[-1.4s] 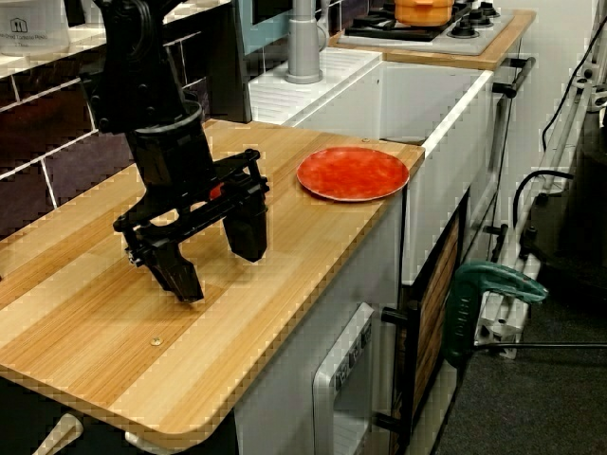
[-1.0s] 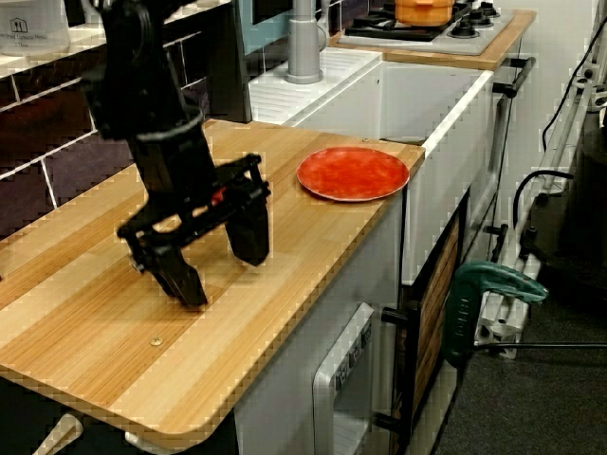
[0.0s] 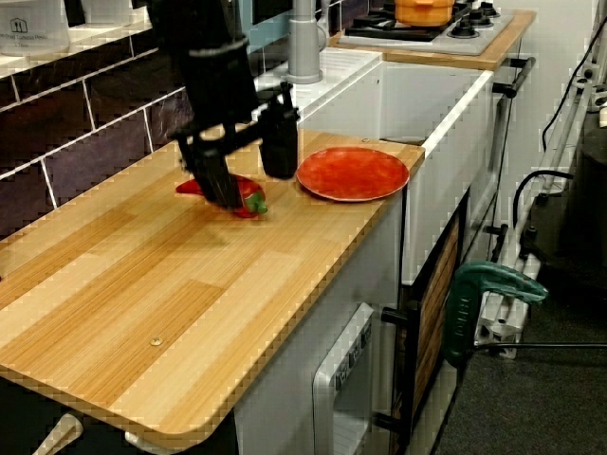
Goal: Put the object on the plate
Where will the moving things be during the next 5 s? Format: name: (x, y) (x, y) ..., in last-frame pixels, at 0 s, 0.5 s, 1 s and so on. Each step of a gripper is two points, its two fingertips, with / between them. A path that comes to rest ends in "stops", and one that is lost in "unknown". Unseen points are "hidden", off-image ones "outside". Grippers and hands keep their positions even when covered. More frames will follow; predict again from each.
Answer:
red chili pepper: (228, 193) (228, 193) (228, 193) (229, 194) (234, 195) (281, 173) (328, 151) (365, 135) (365, 149) (365, 162) (364, 175)
black robot gripper: (232, 208)/(284, 177) (232, 192)/(281, 165) (228, 195)/(276, 170) (224, 221)/(268, 195) (237, 221)/(271, 199) (283, 199)/(318, 178) (329, 177)/(365, 157) (364, 161)/(403, 142) (359, 170)/(400, 148) (354, 178)/(397, 155) (349, 187)/(395, 161)

